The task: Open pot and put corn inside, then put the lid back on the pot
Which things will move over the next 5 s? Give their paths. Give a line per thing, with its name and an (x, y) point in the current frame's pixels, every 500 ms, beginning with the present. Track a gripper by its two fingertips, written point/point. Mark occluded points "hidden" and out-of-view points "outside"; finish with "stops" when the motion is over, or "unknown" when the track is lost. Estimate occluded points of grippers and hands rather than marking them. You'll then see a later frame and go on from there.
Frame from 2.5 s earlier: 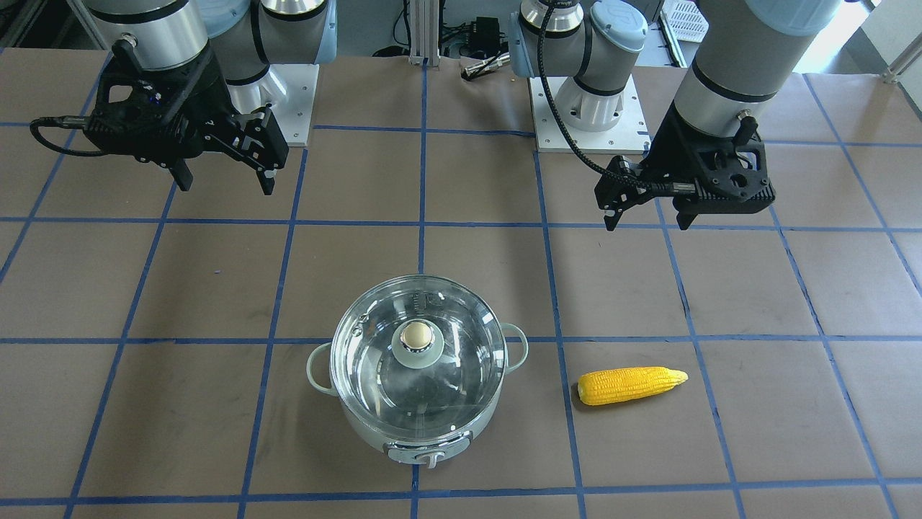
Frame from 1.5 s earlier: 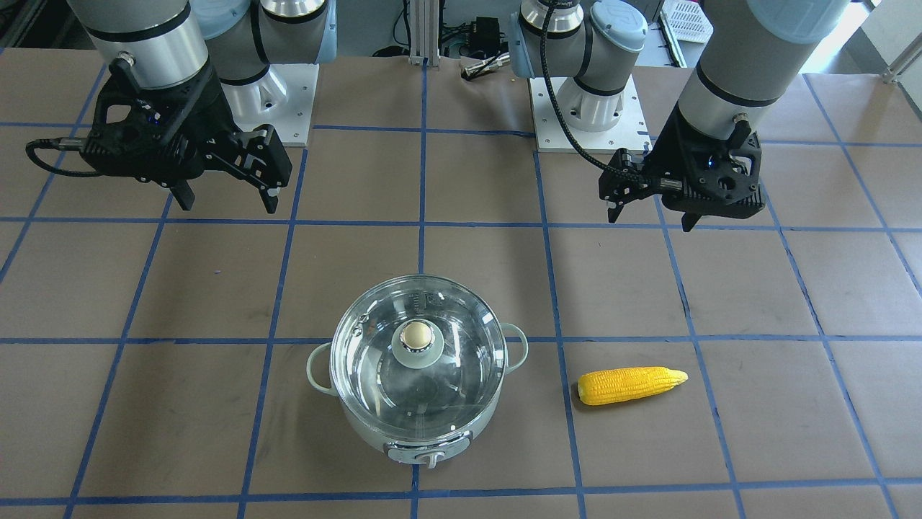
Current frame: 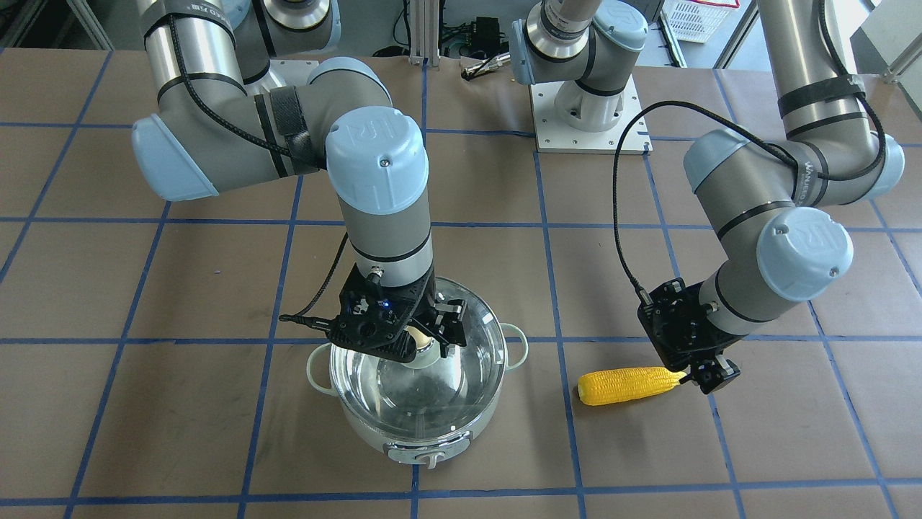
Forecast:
glass pot lid with knob: (418, 356) (418, 356) (417, 355) (415, 349) (359, 306) (294, 262) (235, 222) stops
yellow corn cob: (631, 385) (631, 385) (631, 385) (631, 385) (628, 370) (624, 351) (613, 333) (519, 333) (458, 341) (422, 354) (420, 360)
robot's left gripper: (684, 376)/(653, 323) (663, 395)/(636, 343) (644, 404)/(620, 353) (634, 399)/(613, 350) (627, 393)/(616, 367) (652, 378)/(641, 353) (614, 352)/(603, 330) (514, 350)/(504, 330) (453, 364)/(445, 343) (419, 373)/(411, 353) (421, 378)/(405, 343)
robot's right gripper: (441, 356)/(378, 340) (442, 357)/(383, 343) (430, 354)/(396, 348) (431, 347)/(396, 341) (384, 294)/(344, 290) (278, 223)/(236, 223) (251, 207)/(208, 207) stops

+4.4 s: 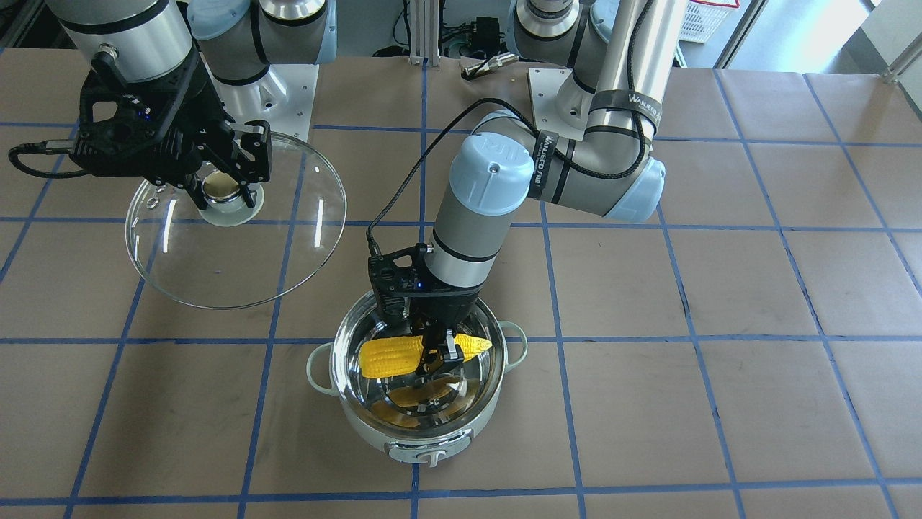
glass pot lid with knob: (235, 221) (235, 221) (235, 221) (254, 233) (322, 278) (386, 320) (402, 332) (416, 343) (417, 347) stops
yellow corn cob: (422, 353) (420, 359) (418, 365) stops
robot's left gripper: (422, 372)/(414, 352) (419, 377)/(406, 347) (447, 359)/(419, 307) (520, 328)/(475, 275) (617, 285)/(548, 247) (649, 237)/(578, 224) (655, 226)/(587, 222) (655, 209)/(588, 206) stops
robot's right gripper: (252, 204)/(208, 205) (252, 204)/(209, 205) (252, 204)/(208, 205) (253, 205)/(209, 206) (303, 247)/(260, 248) (404, 305)/(365, 304) (427, 329)/(390, 327) (434, 336)/(398, 335) (437, 345)/(401, 345) stops

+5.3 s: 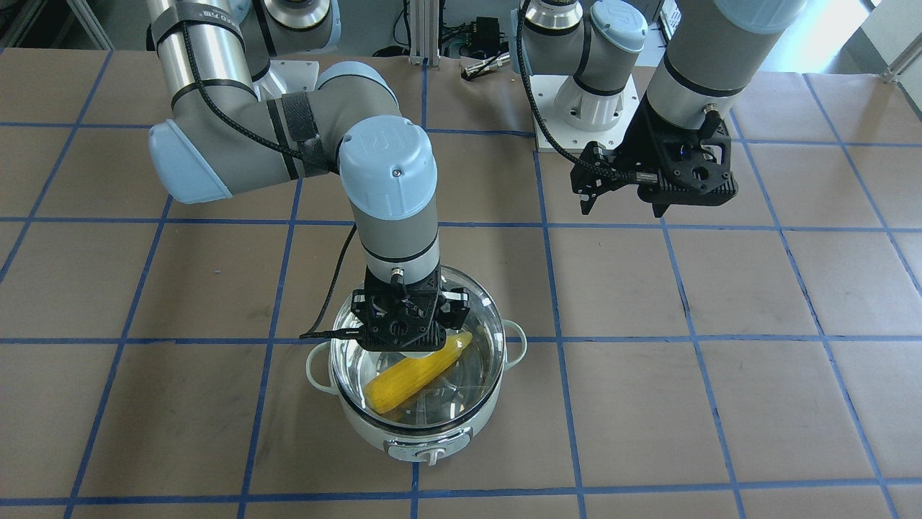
robot's right gripper: (434, 345)/(399, 344) (436, 350)/(401, 350) (435, 350)/(400, 351) (433, 350)/(398, 351) (436, 349)/(395, 351) (445, 347)/(386, 349) (433, 350)/(398, 351) (432, 350)/(397, 351) (434, 349)/(394, 350) (427, 329)/(357, 330) (327, 255)/(250, 254)

